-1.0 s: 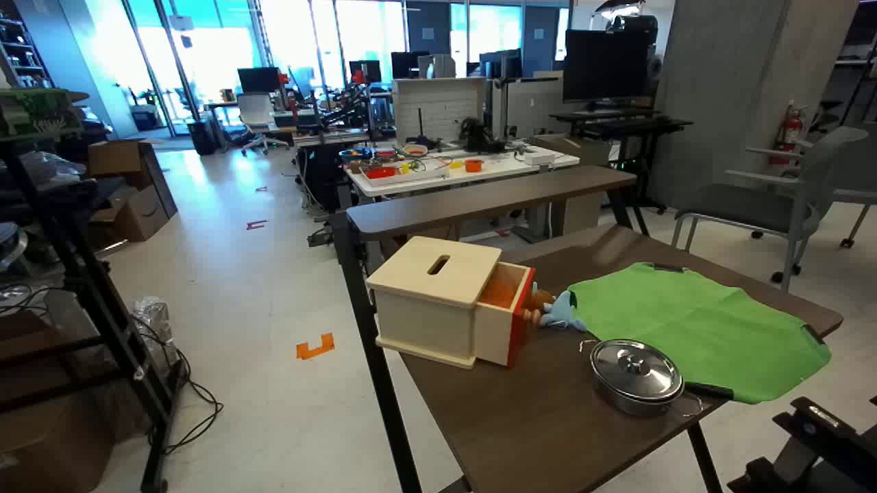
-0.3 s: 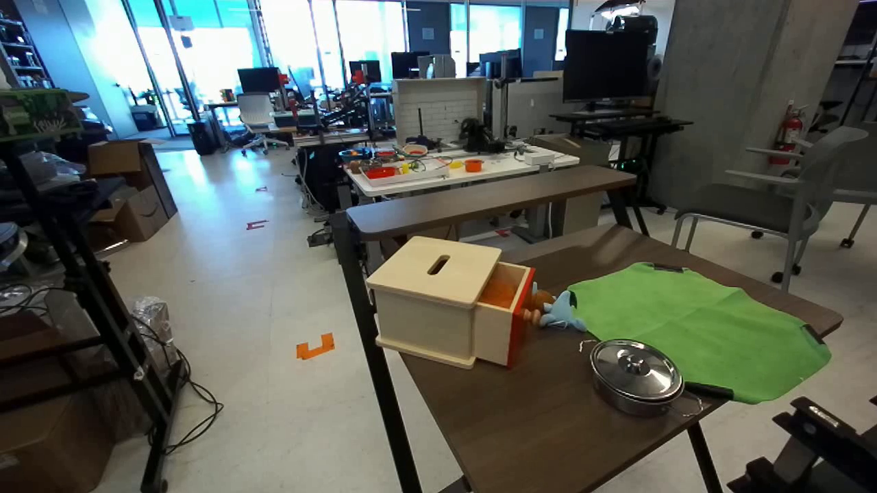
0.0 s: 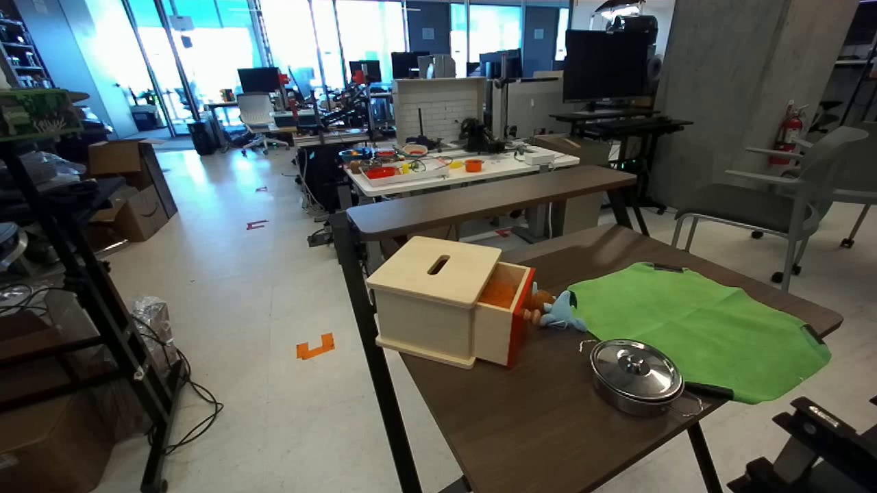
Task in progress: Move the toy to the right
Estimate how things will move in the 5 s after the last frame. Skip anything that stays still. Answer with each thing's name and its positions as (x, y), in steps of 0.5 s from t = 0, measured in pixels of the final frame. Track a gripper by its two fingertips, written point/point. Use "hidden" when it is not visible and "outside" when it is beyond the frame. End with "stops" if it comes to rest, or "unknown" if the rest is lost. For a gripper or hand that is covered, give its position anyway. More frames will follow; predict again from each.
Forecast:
gripper: outside (697, 140)/(615, 121) (603, 225)/(541, 211) (592, 255)/(537, 241) (609, 269)/(555, 256) (619, 299)/(564, 288) (594, 312)/(559, 305) (576, 306)/(573, 306) (579, 303)/(575, 303) (594, 307)/(558, 301) (593, 306)/(541, 297)

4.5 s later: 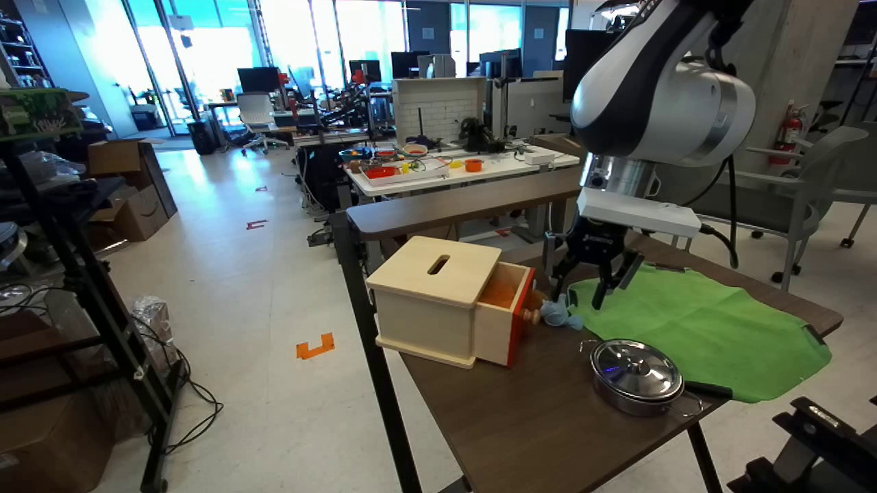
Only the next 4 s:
blue and brown plush toy: (552, 310) (552, 306) (551, 303) (555, 290) (576, 242) (638, 208) (670, 206) (671, 232) (671, 253)
gripper: (595, 307)/(557, 301) (592, 306)/(541, 298) (567, 309)/(547, 305) (557, 297)/(554, 296) (576, 249)/(573, 248) (647, 198)/(643, 198) (689, 203)/(686, 202) (692, 232)/(689, 231) (691, 241)/(670, 235)

